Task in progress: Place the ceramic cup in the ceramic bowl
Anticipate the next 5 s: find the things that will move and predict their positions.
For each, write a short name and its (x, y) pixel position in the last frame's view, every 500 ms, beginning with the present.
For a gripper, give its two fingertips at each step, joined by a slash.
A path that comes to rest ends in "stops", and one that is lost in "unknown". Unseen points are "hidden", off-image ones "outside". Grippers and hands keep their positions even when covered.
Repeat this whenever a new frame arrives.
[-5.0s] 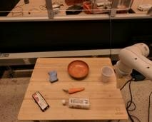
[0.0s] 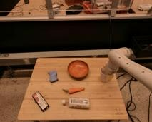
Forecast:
translucent plastic cup: (106, 75) (102, 74) (98, 73) (94, 72) (90, 70) (86, 69) (82, 68) (78, 67) (74, 66) (70, 65) (66, 63)
terracotta bowl: (78, 70) (76, 69) (74, 68) (73, 67) (71, 66) (69, 65) (67, 65) (65, 64) (63, 63) (61, 62) (60, 61)
robot's right gripper: (106, 83)/(102, 72) (103, 79)/(102, 76) (98, 72)/(97, 71) (93, 71)/(92, 69) (87, 70)/(87, 68) (83, 69)/(82, 68) (78, 69)/(78, 68) (75, 69)/(74, 68) (71, 68)/(70, 67) (69, 67)/(68, 66) (66, 66)/(66, 65)

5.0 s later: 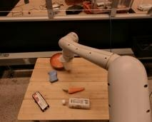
translucent plastic cup: (66, 63) (65, 63) (63, 63) (62, 63) (61, 62) (60, 62) (59, 62) (57, 62) (56, 61) (55, 61) (54, 61)
terracotta bowl: (60, 61) (59, 61) (59, 61) (59, 60) (59, 60) (59, 60) (58, 59) (58, 59) stops
robot's right gripper: (66, 66)/(66, 65) (64, 65)/(64, 64) (63, 65)/(62, 64) (62, 65)/(61, 64) (61, 65)/(60, 64) (60, 65)/(59, 64) (59, 64)/(58, 63) (58, 64)/(57, 63) (57, 64)/(56, 63) stops

